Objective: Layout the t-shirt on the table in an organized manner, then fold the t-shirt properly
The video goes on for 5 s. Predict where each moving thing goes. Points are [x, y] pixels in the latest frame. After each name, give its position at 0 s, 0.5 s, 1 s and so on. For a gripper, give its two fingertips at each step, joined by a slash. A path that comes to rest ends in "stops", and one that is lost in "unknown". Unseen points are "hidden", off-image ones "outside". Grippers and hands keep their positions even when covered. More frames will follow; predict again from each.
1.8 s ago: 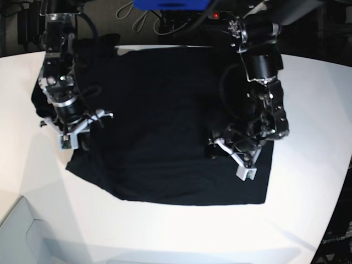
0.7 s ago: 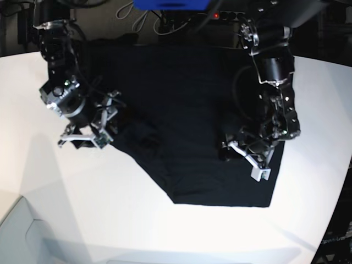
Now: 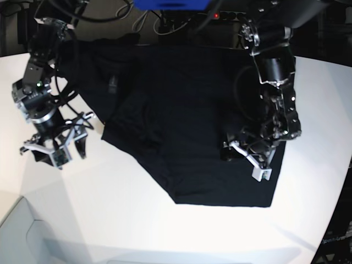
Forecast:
black t-shirt: [188, 116] [189, 116] [190, 116] [190, 116] [190, 116] [190, 116] [188, 118] [183, 123] [186, 121] [190, 119] [195, 118]
robot's left gripper: [241, 155]/[224, 156] [244, 155]/[227, 156] [244, 155]/[227, 156] [244, 155]/[227, 155] [244, 155]/[227, 156] [244, 155]/[227, 156] [244, 155]/[227, 155] [245, 153]/[228, 153] [245, 152]/[228, 153] [247, 151]/[230, 152] [259, 150]/[242, 151]
robot's right gripper: [88, 154]/[69, 164] [105, 133]/[88, 142] [114, 126]/[97, 135] [123, 130]/[107, 140] [122, 129]/[112, 135] [124, 128]/[109, 137] [119, 132]/[118, 132] [85, 183]/[84, 183] [99, 145]/[98, 146] [97, 132]/[87, 139] [87, 139]/[77, 144]

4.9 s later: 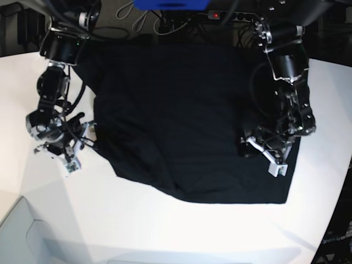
black t-shirt: [194, 118] [200, 118] [202, 118] [202, 118] [202, 118] [200, 118] [201, 117] [206, 116] stops
robot's left gripper: [257, 151]/[241, 151] [261, 150]/[244, 150] [261, 149]/[243, 149] [260, 149]/[243, 149] [260, 149]/[243, 149] [260, 149]/[243, 149] [260, 148]/[243, 148] [271, 147]/[254, 147] [277, 146]/[260, 146] stops
robot's right gripper: [80, 150]/[69, 154] [113, 141]/[103, 148] [132, 171]/[121, 177] [128, 158]/[115, 166] [131, 150]/[120, 156] [118, 158]/[117, 159] [98, 190]/[96, 191] [119, 141]/[112, 146] [120, 136]/[114, 140] [112, 146]/[102, 153] [149, 150]/[140, 158]

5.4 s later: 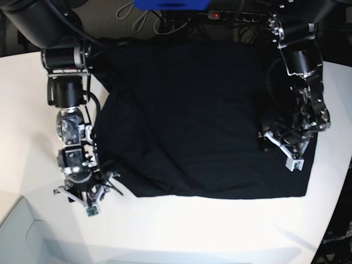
black t-shirt: [203, 117] [203, 118] [202, 118] [201, 118] [201, 118] [200, 116] [206, 116] [205, 116] [203, 116] [199, 116] [196, 117]
robot's right gripper: [102, 198]/[89, 202] [145, 170]/[132, 180] [131, 180]/[118, 186] [103, 189]/[89, 191] [103, 165]/[92, 167] [103, 133]/[102, 133] [112, 151]/[111, 152] [135, 175]/[134, 176] [133, 182]/[133, 183] [107, 212]/[106, 212] [134, 169]/[134, 170]

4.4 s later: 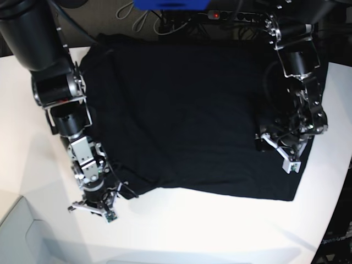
black t-shirt: [199, 116] [196, 117] [194, 118] [191, 120] [191, 118] [192, 117] [192, 117] [186, 121] [176, 126] [175, 128] [170, 134]
robot's left gripper: [275, 148]/[258, 148] [276, 148]/[258, 147] [276, 148]/[258, 148] [276, 146]/[258, 146] [277, 147]/[259, 146] [282, 158]/[263, 157] [279, 160]/[261, 158] [290, 132]/[271, 128] [294, 122]/[275, 120] [285, 143]/[268, 144] [283, 158]/[266, 159]
robot's right gripper: [105, 217]/[104, 217] [132, 181]/[132, 182] [113, 169]/[112, 170] [55, 213]/[54, 213] [101, 174]/[100, 175] [105, 142]/[105, 143] [99, 148]/[99, 148] [102, 159]/[101, 160] [69, 197]/[68, 197] [77, 175]/[76, 175] [104, 106]/[103, 107]

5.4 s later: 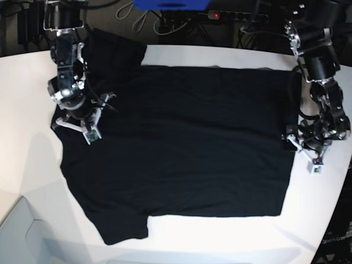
robot's left gripper: [300, 149]/[283, 148] [310, 133]/[290, 130] [325, 96]/[299, 95] [310, 82]/[284, 78] [300, 84]/[285, 82] [292, 87]/[291, 87] [292, 87]/[291, 87] [292, 87]/[291, 87] [292, 86]/[291, 86] [289, 86]/[288, 85] [295, 92]/[293, 91]
robot's right gripper: [97, 124]/[96, 124] [80, 135]/[79, 136] [88, 90]/[83, 92] [87, 74]/[81, 77] [90, 70]/[84, 72] [97, 62]/[77, 70] [103, 51]/[81, 59] [101, 52]/[95, 54] [86, 57]/[85, 58] [81, 65]/[80, 66] [79, 90]/[78, 90]

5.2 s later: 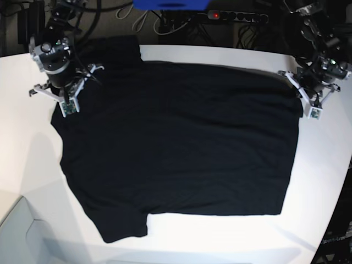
black t-shirt: [170, 138] [170, 139] [170, 139] [170, 139] [170, 139] [169, 141] [168, 143] [168, 147] [168, 156] [168, 161] [168, 163]
robot's left gripper: [295, 95]/[294, 94] [291, 97]/[290, 96] [291, 98]/[290, 98] [291, 98]/[290, 97] [291, 98]/[290, 97] [291, 98]/[290, 97] [296, 101]/[294, 101] [290, 119]/[288, 118] [283, 126]/[282, 126] [284, 139]/[283, 139] [278, 149]/[277, 148]
robot's right gripper: [77, 102]/[76, 102] [81, 79]/[77, 80] [86, 59]/[66, 66] [88, 61]/[68, 68] [90, 58]/[72, 65] [84, 67]/[83, 68] [74, 77]/[72, 77] [73, 104]/[71, 104] [71, 124]/[70, 124] [71, 134]/[70, 135] [78, 138]/[76, 138]

